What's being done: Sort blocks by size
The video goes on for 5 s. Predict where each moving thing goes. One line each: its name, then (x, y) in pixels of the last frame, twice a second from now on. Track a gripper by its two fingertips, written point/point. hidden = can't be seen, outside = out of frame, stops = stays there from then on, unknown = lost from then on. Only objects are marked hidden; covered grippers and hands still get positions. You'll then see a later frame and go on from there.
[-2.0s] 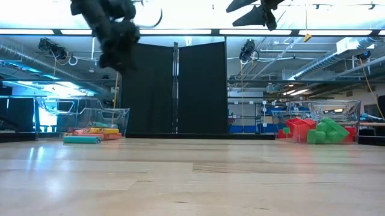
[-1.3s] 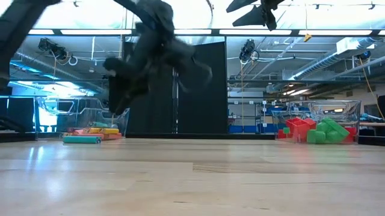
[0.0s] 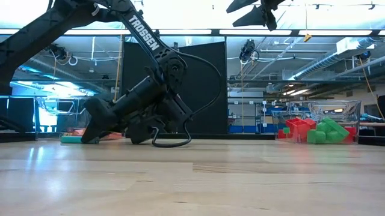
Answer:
teal marker: (79, 140) (119, 130) (113, 102) (107, 74) (93, 100) (79, 125) (76, 130) stops
robot's left gripper: (85, 144)/(80, 144) (122, 130)/(119, 130) (144, 82)/(144, 82) (111, 70)/(114, 70) (90, 107)/(96, 107) (93, 105)/(101, 105) (105, 81)/(112, 79) (114, 51)/(120, 47) (68, 52)/(75, 46) (8, 73)/(15, 62) outside
robot's right gripper: (227, 12)/(233, 25) (228, 14)/(234, 27) (228, 15)/(234, 27) (228, 15)/(234, 27) (228, 15)/(235, 28) (228, 15)/(234, 28) (228, 15)/(234, 28) (233, 21)/(238, 34) (235, 21)/(239, 35) (245, 27)/(247, 41) (249, 18)/(250, 34)

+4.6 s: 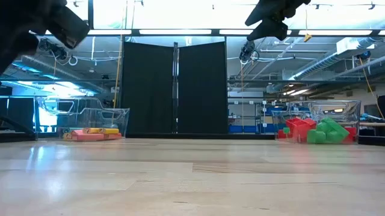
green block: hidden hidden hidden hidden hidden hidden (42, 62) (124, 44) (190, 28) (194, 29) (190, 37)
robot's left gripper: outside outside outside outside outside outside outside (155, 27)/(161, 18) (193, 26)/(199, 18) (195, 29)/(199, 22) (190, 35)/(195, 30)
robot's right gripper: (246, 26)/(248, 40) (250, 17)/(250, 33) (252, 14)/(251, 31) (251, 13)/(251, 30) (251, 12)/(251, 30) (250, 14)/(251, 31) (259, 16)/(258, 33) (261, 6)/(260, 27) outside/(239, 11) (204, 12)/(214, 20) (192, 36)/(207, 39)

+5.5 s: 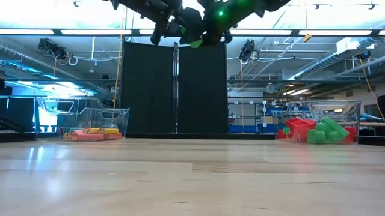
green block: (192, 37) (192, 36) (205, 34) (218, 32) (246, 37) (284, 59) (301, 90) (303, 114) (290, 125) stops
robot's left gripper: (193, 35)/(197, 30) (193, 35)/(197, 29) (192, 36)/(197, 30) (189, 36)/(195, 27) (180, 29)/(187, 20) (179, 29)/(186, 21) (173, 28)/(180, 20) (167, 34)/(174, 26) (157, 37)/(164, 29) (139, 41)/(150, 32) (94, 35)/(107, 23)
robot's right gripper: (181, 42)/(194, 45) (185, 44)/(194, 46) (185, 43)/(194, 44) (191, 41)/(199, 43) (228, 42)/(237, 44) (277, 67)/(289, 68) (298, 102)/(311, 100) (302, 119)/(319, 118) (295, 102)/(314, 104) (262, 34)/(271, 47) (251, 26)/(256, 42)

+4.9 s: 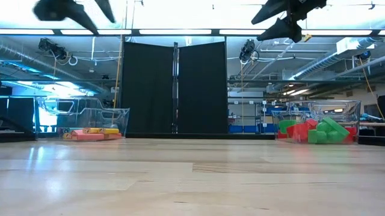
robot's left gripper: (105, 36)/(118, 25) outside/(14, 43) outside outside outside outside outside outside outside outside outside
robot's right gripper: (252, 23)/(258, 39) (250, 31)/(254, 46) (250, 29)/(253, 44) (249, 31)/(253, 45) (249, 31)/(253, 45) (249, 31)/(253, 45) (251, 31)/(254, 46) (255, 30)/(257, 45) (254, 30)/(257, 45) (253, 29)/(257, 46) (250, 25)/(257, 45)

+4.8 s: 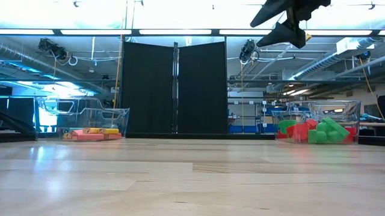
yellow marker: hidden hidden hidden hidden (14, 79) (78, 60) (105, 97) (102, 117) (106, 122) (109, 127) (112, 131)
robot's left gripper: outside outside outside outside outside (67, 67)/(65, 66) (99, 98)/(103, 99) (96, 119)/(102, 119) (96, 121)/(104, 120) (119, 91)/(125, 89) (149, 66)/(151, 60)
robot's right gripper: (252, 27)/(257, 46) (244, 14)/(250, 36) (245, 7)/(251, 30) (247, 7)/(252, 30) (252, 6)/(254, 29) (255, 8)/(256, 31) (247, 21)/(254, 37) (243, 35)/(252, 47) (242, 36)/(252, 48) (245, 41)/(253, 49) (256, 67)/(261, 72)

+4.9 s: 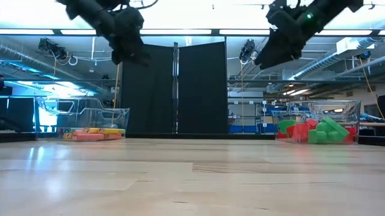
robot's left gripper: (148, 66)/(151, 59) (128, 68)/(127, 58) (97, 41)/(82, 24) (104, 81)/(96, 72) (108, 78)/(103, 71) (110, 73)/(105, 65) stops
robot's right gripper: (255, 63)/(261, 67) (274, 62)/(275, 73) (291, 52)/(288, 66) (297, 42)/(293, 57) (308, 48)/(302, 61) (315, 46)/(302, 57) (321, 43)/(304, 55) stops

